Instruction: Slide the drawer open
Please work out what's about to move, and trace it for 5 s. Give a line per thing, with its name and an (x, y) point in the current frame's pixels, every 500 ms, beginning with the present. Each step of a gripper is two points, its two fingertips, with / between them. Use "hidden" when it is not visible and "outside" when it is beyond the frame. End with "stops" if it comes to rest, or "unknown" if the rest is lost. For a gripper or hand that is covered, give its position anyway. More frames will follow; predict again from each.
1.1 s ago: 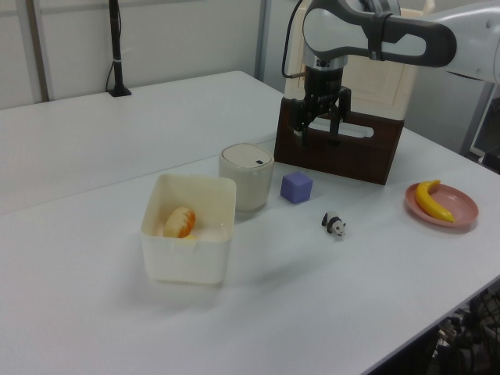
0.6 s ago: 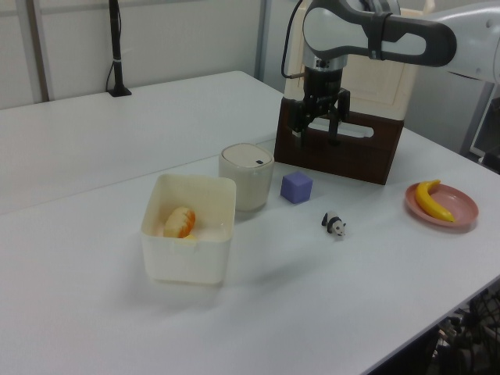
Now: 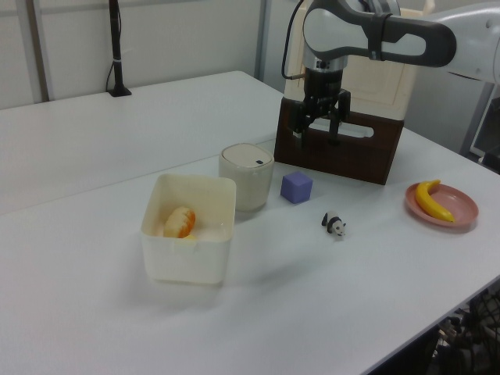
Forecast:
gripper: (333, 137)/(302, 146) (333, 139)/(303, 148) (332, 140)/(304, 149) (328, 144)/(306, 151) (328, 146)/(307, 152) (333, 141)/(317, 150) (343, 126)/(331, 137) (339, 131)/(328, 144) (348, 130)/(336, 143) (349, 129)/(338, 141) (346, 135)/(335, 148)

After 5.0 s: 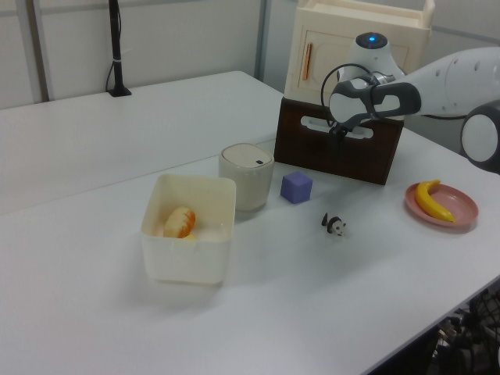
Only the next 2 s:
brown drawer with white handle: (339, 128) (336, 134) (334, 139) stops
gripper: (347, 135)/(335, 147) (338, 145)/(329, 158) (328, 152)/(319, 164) (317, 145)/(309, 157) (321, 122)/(307, 133)

